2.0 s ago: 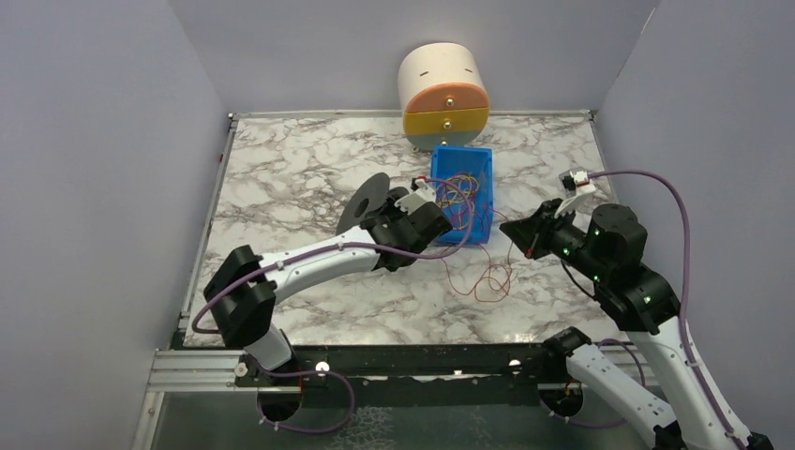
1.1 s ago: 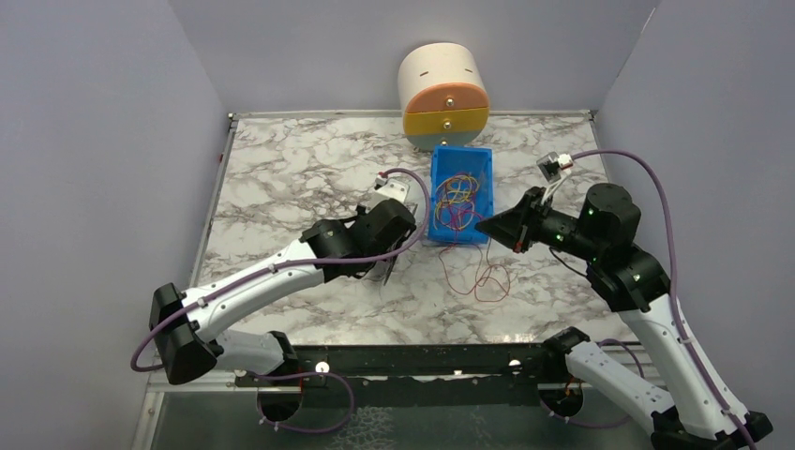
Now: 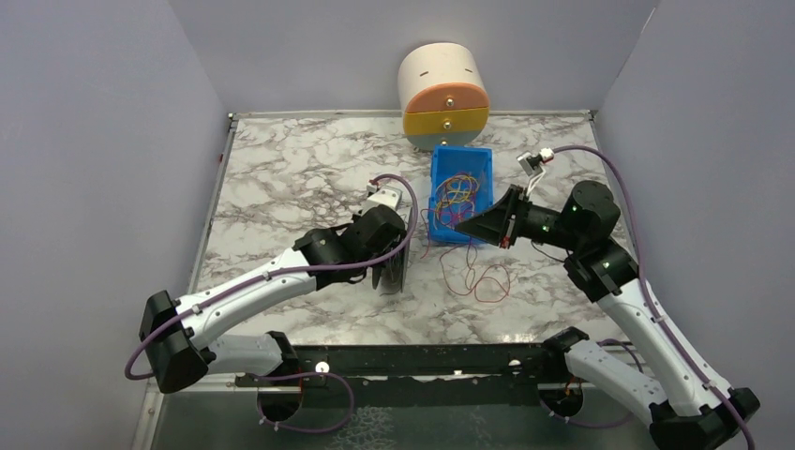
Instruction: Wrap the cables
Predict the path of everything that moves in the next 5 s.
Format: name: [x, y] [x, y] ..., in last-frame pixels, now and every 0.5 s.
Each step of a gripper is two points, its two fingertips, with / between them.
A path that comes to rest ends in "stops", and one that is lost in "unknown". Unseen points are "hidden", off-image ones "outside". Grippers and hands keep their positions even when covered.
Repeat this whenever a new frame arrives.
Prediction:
robot's left gripper: [373, 245]/[382, 248] [371, 243]/[386, 248] [363, 235]/[385, 243] [367, 233]/[393, 243] [368, 237]/[395, 248] [367, 237]/[393, 248] [372, 240]/[390, 247] [379, 243]/[383, 245] [382, 244]/[382, 244] [374, 257]/[374, 257] [371, 260]/[371, 260]
robot's right gripper: [458, 225]/[458, 225] [450, 224]/[450, 224] [436, 223]/[436, 223] [415, 231]/[415, 231] [411, 231]/[411, 231] [409, 229]/[409, 229] [408, 231]/[408, 231] [407, 231]/[407, 231] [407, 234]/[407, 234] [416, 221]/[416, 221] [428, 220]/[428, 220]

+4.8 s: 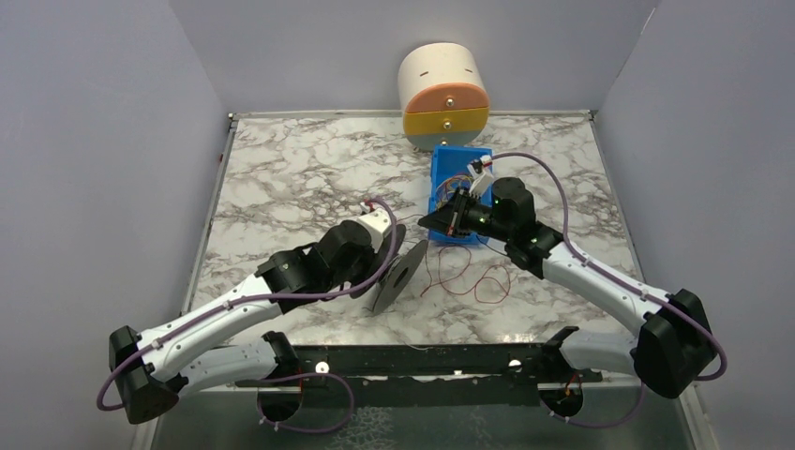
dark gray spool: [390, 267] [390, 262] [393, 249] [380, 231] [373, 216] [371, 208] [370, 207] [365, 203] [366, 203] [363, 202] [359, 200]
thin red cable: [462, 272] [462, 271] [462, 270] [453, 260] [448, 255] [446, 251] [446, 252] [444, 250] [443, 252] [442, 251] [437, 250]
robot's left gripper: [373, 262]/[373, 262] [371, 256]/[371, 256] [369, 243]/[369, 243] [353, 230]/[353, 230] [345, 219]/[345, 219] [344, 213]/[344, 213] [342, 212]/[342, 212] [337, 209]/[337, 209] [338, 209]/[338, 209] [336, 208]/[336, 208] [331, 206]/[331, 206]
robot's right gripper: [421, 221]/[421, 221] [432, 222]/[432, 222] [432, 236]/[437, 235] [430, 246]/[435, 245] [418, 254]/[424, 253] [414, 260]/[424, 259] [422, 257]/[433, 255] [443, 241]/[458, 237] [447, 258]/[463, 247] [439, 259]/[455, 244] [428, 259]/[442, 243]

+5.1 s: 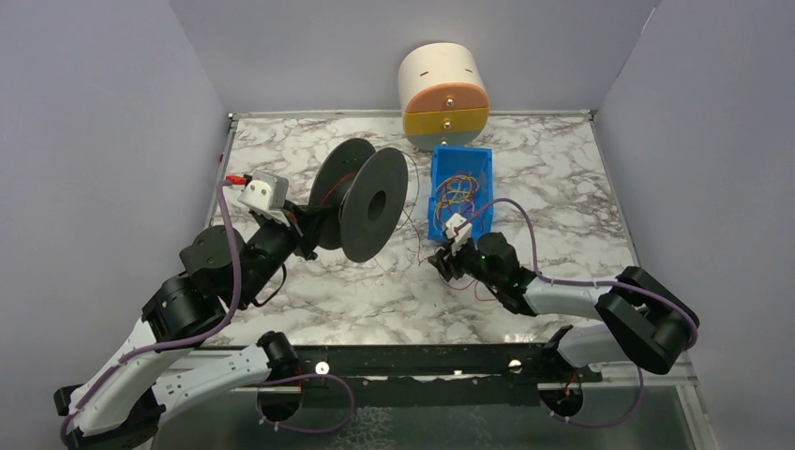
dark gray spool: [358, 200] [348, 193] [350, 177] [356, 180] [356, 193] [358, 209] [367, 232] [369, 246] [372, 250] [381, 254] [385, 247]
thin red cable: [436, 250] [415, 250] [402, 259] [375, 266] [368, 277] [379, 287] [398, 294] [406, 290] [408, 288] stops
robot's left gripper: [330, 206]/[330, 206] [320, 202]/[320, 202] [325, 188]/[325, 188] [338, 189]/[338, 189] [338, 203]/[338, 203] [341, 215]/[341, 215] [349, 234]/[349, 234] [355, 247]/[355, 247] [357, 254]/[357, 254] [358, 251]/[358, 251] [357, 247]/[357, 247]
robot's right gripper: [429, 257]/[440, 244] [421, 266]/[421, 266] [400, 301]/[400, 301] [372, 327]/[372, 327] [363, 316]/[363, 316] [373, 285]/[373, 285] [377, 245]/[377, 245] [383, 221]/[383, 221] [403, 221]/[403, 221] [425, 232]/[425, 232] [421, 235]/[421, 235]

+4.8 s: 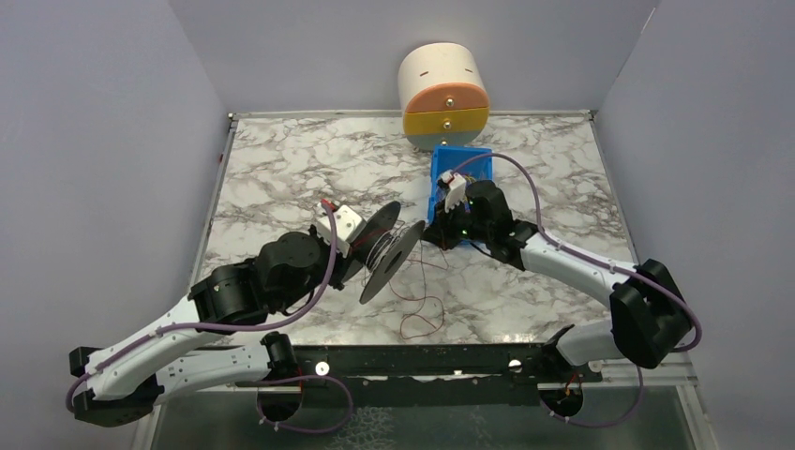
dark gray spool: [383, 252] [389, 239] [394, 229] [393, 215] [389, 201] [382, 192] [378, 179] [374, 183] [376, 201] [391, 225] [391, 247]
thin red cable: [414, 285] [410, 285] [406, 282] [404, 277] [402, 271] [399, 264] [388, 257] [377, 258] [384, 267] [427, 254] [433, 250]
robot's left gripper: [359, 250]/[359, 250] [359, 240]/[359, 240] [362, 227]/[362, 227] [359, 216]/[359, 216] [356, 206]/[356, 206] [351, 200]/[351, 200] [350, 189]/[350, 189] [352, 195]/[352, 195] [356, 207]/[356, 207] [371, 223]/[371, 223] [371, 243]/[371, 243]
robot's right gripper: [424, 234]/[424, 234] [419, 245]/[421, 243] [414, 247]/[418, 243] [413, 269]/[418, 265] [391, 304]/[394, 294] [377, 312]/[378, 309] [362, 332]/[362, 332] [351, 340]/[351, 340] [369, 307]/[369, 307] [415, 236]/[415, 236] [449, 202]/[449, 202]

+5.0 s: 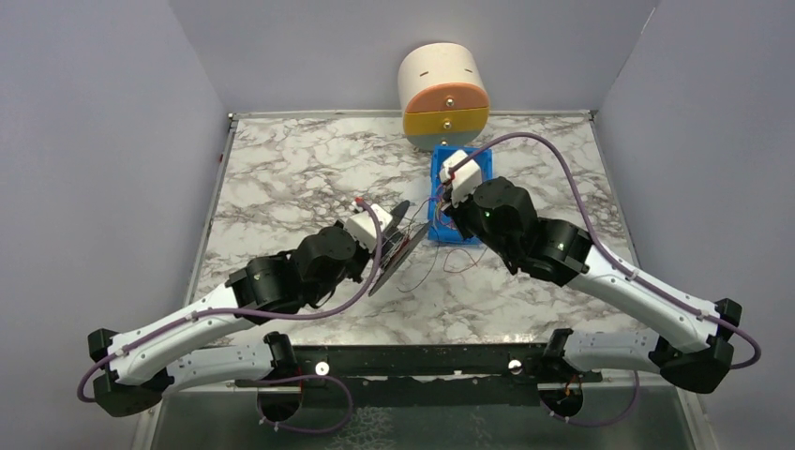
dark gray spool: [391, 247] [388, 240] [388, 235] [380, 220] [373, 208] [374, 204] [379, 204] [382, 202] [388, 202] [390, 202] [394, 203]
thin red cable: [434, 250] [425, 252] [421, 251] [406, 242] [393, 228] [390, 224] [392, 228] [394, 233] [396, 237] stops
robot's left gripper: [371, 243]/[371, 243] [361, 237]/[361, 237] [358, 233]/[358, 233] [346, 222]/[346, 222] [338, 211]/[338, 211] [340, 210]/[340, 210] [346, 209]/[346, 209] [349, 206]/[349, 206] [355, 206]/[355, 206] stops
robot's right gripper: [450, 202]/[450, 202] [454, 224]/[457, 222] [440, 241]/[448, 237] [431, 253]/[442, 248] [430, 259]/[438, 255] [421, 257]/[432, 252] [407, 262]/[416, 251] [397, 275]/[403, 253] [386, 280]/[389, 256] [386, 280]/[389, 256] [393, 272]/[398, 247]

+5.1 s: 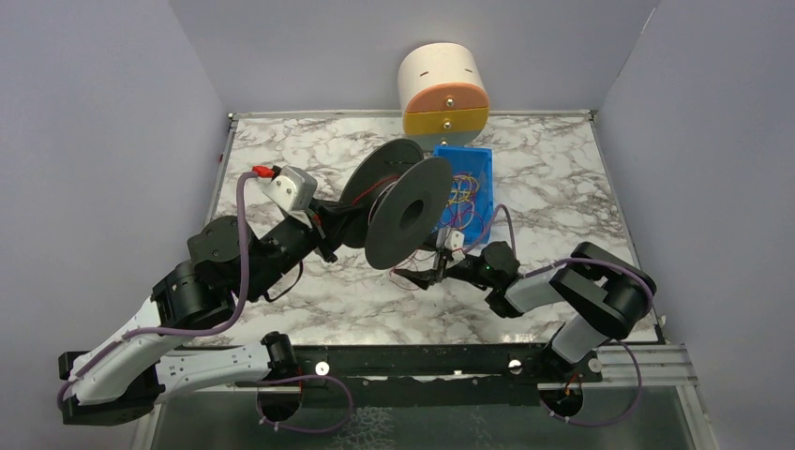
dark gray spool: [395, 204] [396, 204] [393, 201] [375, 185] [372, 183] [365, 186] [370, 201] [381, 232] [384, 250] stops
thin red cable: [402, 240] [400, 236] [396, 232] [391, 222] [385, 225] [375, 224] [383, 224] [399, 236] [404, 250] stops
robot's left gripper: [361, 206]/[361, 206] [361, 207]/[361, 207] [360, 206]/[360, 206] [345, 194]/[345, 194] [354, 190]/[354, 190] [346, 198]/[346, 198] [350, 209]/[350, 209] [362, 232]/[362, 232] [365, 249]/[365, 249] [364, 245]/[364, 245] [363, 243]/[363, 243]
robot's right gripper: [394, 269]/[400, 245] [395, 280]/[399, 258] [381, 284]/[381, 275] [383, 292]/[383, 292] [379, 315]/[379, 315] [374, 306]/[374, 306] [391, 277]/[391, 277] [413, 226]/[413, 226] [437, 217]/[437, 217] [431, 227]/[433, 226] [427, 239]/[437, 231]

